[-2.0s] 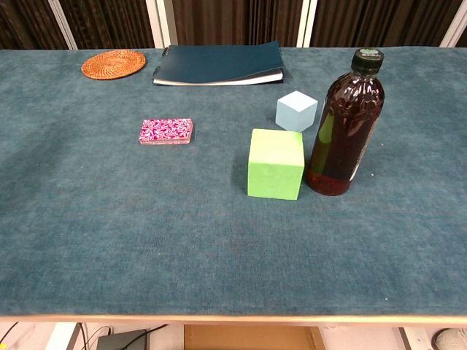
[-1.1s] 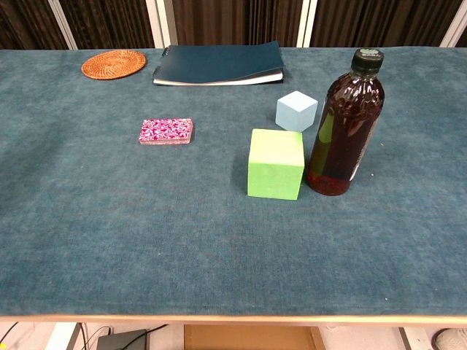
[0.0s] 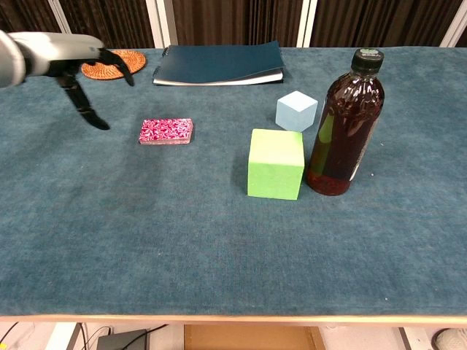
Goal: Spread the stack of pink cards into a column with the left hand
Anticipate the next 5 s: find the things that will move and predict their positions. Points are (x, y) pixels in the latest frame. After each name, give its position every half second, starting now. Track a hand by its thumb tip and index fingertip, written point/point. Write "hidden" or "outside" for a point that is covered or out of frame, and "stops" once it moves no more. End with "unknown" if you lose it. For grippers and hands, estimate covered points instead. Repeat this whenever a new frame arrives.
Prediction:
pink patterned card packet: (166, 130) (166, 130) (166, 130) (166, 130) (166, 129) (166, 128) (164, 126) (157, 122) (130, 131) (109, 150) (125, 175)
left robot hand: (107, 128)/(132, 84) (154, 134)/(171, 101) (158, 140)/(171, 112) (158, 142)/(168, 118) (160, 144)/(169, 120) (161, 141)/(169, 118) (159, 140)/(168, 117) (152, 137)/(162, 111) (121, 147)/(137, 117) (99, 168)/(117, 135) (116, 192)/(132, 159)

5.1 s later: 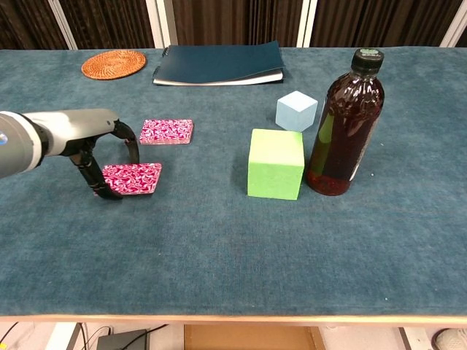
pink patterned card packet: (128, 179) (152, 180) (161, 180) stops
left robot hand: (119, 197)/(135, 164) (144, 197)/(158, 165) (150, 194)/(166, 163) (144, 186)/(163, 153) (144, 156)/(161, 122) (154, 136)/(166, 104) (166, 145)/(174, 117) (171, 148)/(179, 120) (169, 146)/(175, 119) (167, 145)/(172, 120) (166, 143)/(170, 119)

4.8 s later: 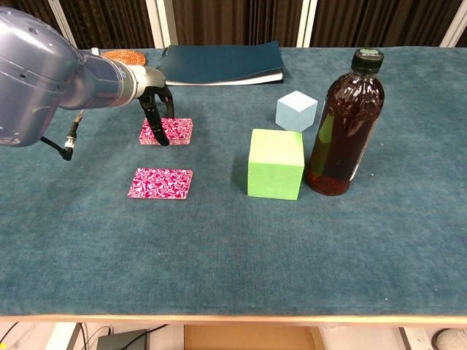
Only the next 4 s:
pink patterned card packet: (166, 130) (164, 129) (161, 126) (159, 119) (164, 109) (175, 106) (178, 109) stops
left robot hand: (166, 144)/(171, 120) (164, 142)/(169, 118) (161, 139)/(166, 115) (159, 131)/(165, 107) (165, 122)/(170, 98) (176, 117)/(181, 95) (181, 112)/(188, 80) (172, 84)/(184, 46) outside

